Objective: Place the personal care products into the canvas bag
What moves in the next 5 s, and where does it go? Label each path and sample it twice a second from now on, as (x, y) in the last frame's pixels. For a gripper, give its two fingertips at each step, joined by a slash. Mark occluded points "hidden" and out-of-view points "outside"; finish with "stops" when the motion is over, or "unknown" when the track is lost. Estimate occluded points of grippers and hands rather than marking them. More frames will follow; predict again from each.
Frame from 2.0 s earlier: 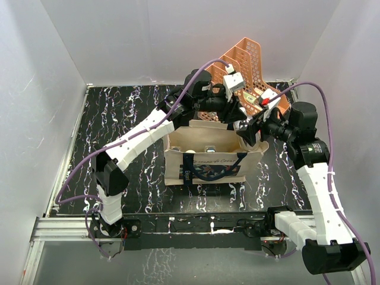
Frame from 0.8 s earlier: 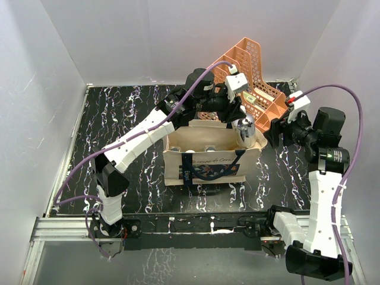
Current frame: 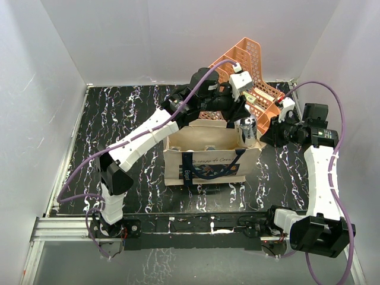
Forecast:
shiny silver bottle: (248, 129) (250, 132) (251, 132) (245, 128) (244, 125) (246, 124) (247, 126) (242, 126) (223, 118) (214, 124) (207, 138)
robot's left gripper: (248, 108)/(250, 114) (253, 110)/(256, 116) (253, 111)/(256, 116) (248, 107)/(252, 113) (250, 104)/(253, 110) (257, 101)/(261, 106) (262, 106)/(264, 112) (256, 103)/(259, 110) (232, 96)/(235, 104) (214, 106)/(216, 115) (212, 122)/(213, 130)
robot's right gripper: (261, 138)/(262, 138) (260, 133)/(261, 132) (261, 128)/(264, 126) (256, 137)/(267, 132) (255, 136)/(256, 136) (257, 134)/(258, 133) (256, 131)/(257, 131) (255, 130)/(258, 129) (246, 127)/(257, 119) (247, 119)/(257, 108) (233, 126)/(236, 116)

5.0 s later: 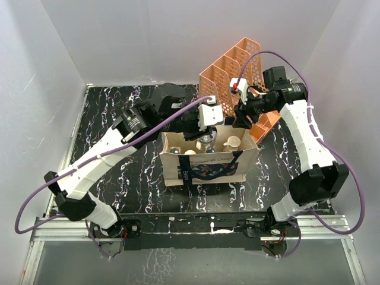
shiny silver bottle: (207, 140) (202, 128) (202, 124) (207, 125) (214, 122) (217, 135) (218, 147) stops
robot's left gripper: (211, 122)/(212, 130) (207, 100)/(210, 108) (209, 104)/(212, 112) (213, 108)/(215, 116) (219, 101)/(222, 108) (227, 89)/(232, 93) (244, 79)/(244, 79) (220, 116)/(221, 117) (206, 131)/(208, 136) (179, 108)/(187, 114) (173, 119)/(186, 125)
robot's right gripper: (233, 126)/(236, 116) (244, 127)/(247, 118) (249, 142)/(252, 131) (245, 133)/(252, 120) (243, 141)/(257, 126) (252, 143)/(255, 140) (255, 138)/(257, 138) (253, 142)/(254, 141) (254, 149)/(258, 144) (227, 135)/(235, 124) (212, 148)/(217, 138)

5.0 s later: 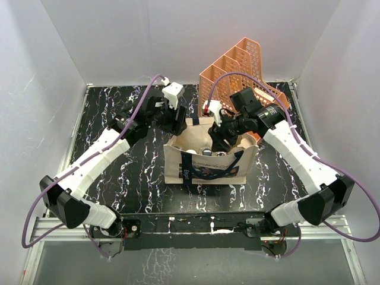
shiny silver bottle: (218, 149) hidden hidden hidden hidden (219, 160) stops
robot's left gripper: (174, 120)/(186, 126) (180, 126)/(185, 128) (183, 136)/(184, 136) (184, 138)/(184, 139) (184, 137)/(184, 137) (183, 135)/(184, 135) stops
robot's right gripper: (212, 149)/(216, 140) (214, 172)/(215, 162) (216, 173)/(219, 159) (214, 143)/(221, 128) (219, 140)/(227, 124) (212, 148)/(224, 134) (212, 146)/(229, 137) (213, 150)/(230, 145) (212, 153)/(229, 149) (210, 156)/(227, 150) (209, 162)/(227, 155)

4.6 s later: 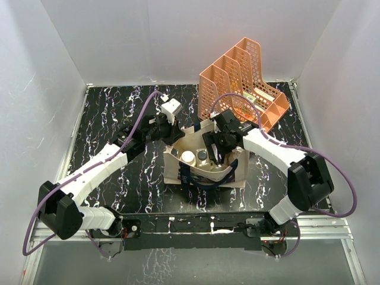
shiny silver bottle: (218, 159) (218, 160) (218, 160) (218, 160) (218, 160) (215, 162) (212, 165) (211, 163) (212, 157) (214, 147) (213, 134)
robot's left gripper: (185, 133)/(185, 134) (185, 133)/(186, 134) (185, 132)/(186, 133) (185, 132)/(186, 133) (185, 132)/(186, 133) (185, 131)/(186, 132) (181, 130)/(182, 130) (177, 131)/(178, 132) (175, 128)/(176, 129) stops
robot's right gripper: (210, 158)/(228, 152) (210, 161)/(226, 155) (212, 151)/(217, 148) (210, 141)/(220, 137) (212, 162)/(229, 155) (210, 164)/(228, 157) (204, 170)/(223, 165) (202, 174)/(220, 169) (202, 166)/(216, 161) (203, 146)/(218, 141) (202, 135)/(217, 130)

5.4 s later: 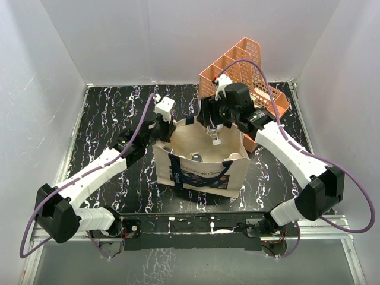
shiny silver bottle: (212, 123) (212, 97) (212, 74) (211, 77) (209, 81) (213, 85) (217, 91) (218, 105) (216, 115) (210, 133) (200, 156)
robot's left gripper: (175, 126)/(176, 127) (173, 102)/(192, 114) (185, 98)/(202, 112) (196, 96)/(212, 106) (204, 98)/(216, 107) (204, 99)/(213, 105) (208, 108)/(213, 112) (202, 120)/(207, 125) (200, 124)/(204, 130) (195, 127)/(199, 133) (194, 119)/(194, 119)
robot's right gripper: (199, 117)/(214, 112) (198, 98)/(214, 96) (205, 61)/(220, 69) (201, 63)/(214, 73) (201, 70)/(214, 79) (202, 72)/(215, 82) (208, 82)/(221, 90) (208, 98)/(223, 106) (209, 104)/(224, 112) (207, 108)/(222, 118) (212, 107)/(228, 117)

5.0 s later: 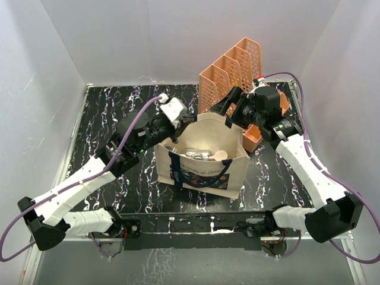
robot's left gripper: (193, 117)/(194, 118) (187, 119)/(191, 122) (173, 120)/(185, 125) (173, 122)/(181, 125) (172, 112)/(183, 117) (179, 125)/(184, 127) (182, 127)/(182, 128) (181, 135)/(182, 136) (181, 134)/(181, 134) (181, 131)/(181, 132) (180, 131)/(181, 131)
robot's right gripper: (212, 107)/(228, 117) (211, 115)/(229, 112) (210, 137)/(227, 125) (212, 167)/(217, 146) (210, 180)/(214, 158) (206, 160)/(216, 140) (206, 145)/(220, 131) (205, 155)/(220, 144) (204, 166)/(221, 157) (202, 175)/(220, 167) (204, 172)/(216, 167)

